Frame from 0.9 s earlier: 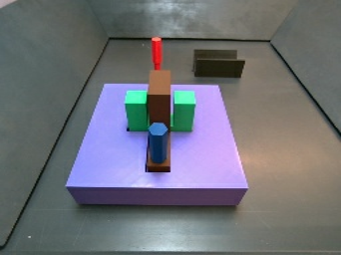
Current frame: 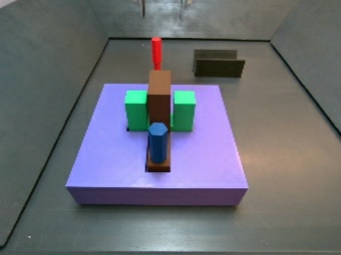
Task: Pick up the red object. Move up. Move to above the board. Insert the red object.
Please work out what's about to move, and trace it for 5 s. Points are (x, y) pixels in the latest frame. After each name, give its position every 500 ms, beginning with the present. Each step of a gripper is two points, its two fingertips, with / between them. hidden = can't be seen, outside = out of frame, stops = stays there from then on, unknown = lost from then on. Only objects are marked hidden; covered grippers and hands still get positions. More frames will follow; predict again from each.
red peg: (157, 57) (157, 57) (157, 57) (157, 57) (152, 56) (150, 55) (150, 50) (149, 38) (149, 29) hidden hidden
gripper: (181, 17)/(144, 16) (176, 41)/(141, 38) (173, 50)/(139, 47) (170, 53)/(136, 49) (160, 52)/(145, 50) (160, 49)/(144, 47) (157, 49)/(141, 48) (158, 46)/(142, 44) outside outside outside

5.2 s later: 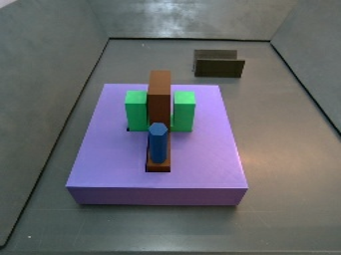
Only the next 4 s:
red peg: hidden (160, 0) (155, 12) (155, 38) (159, 58) (156, 64) (156, 69) (159, 75) (162, 81)
gripper: outside outside outside (165, 27)/(141, 26) (173, 51)/(151, 50) (165, 56)/(143, 54) (169, 56)/(147, 55) (169, 57)/(147, 56) (173, 78)/(152, 75)

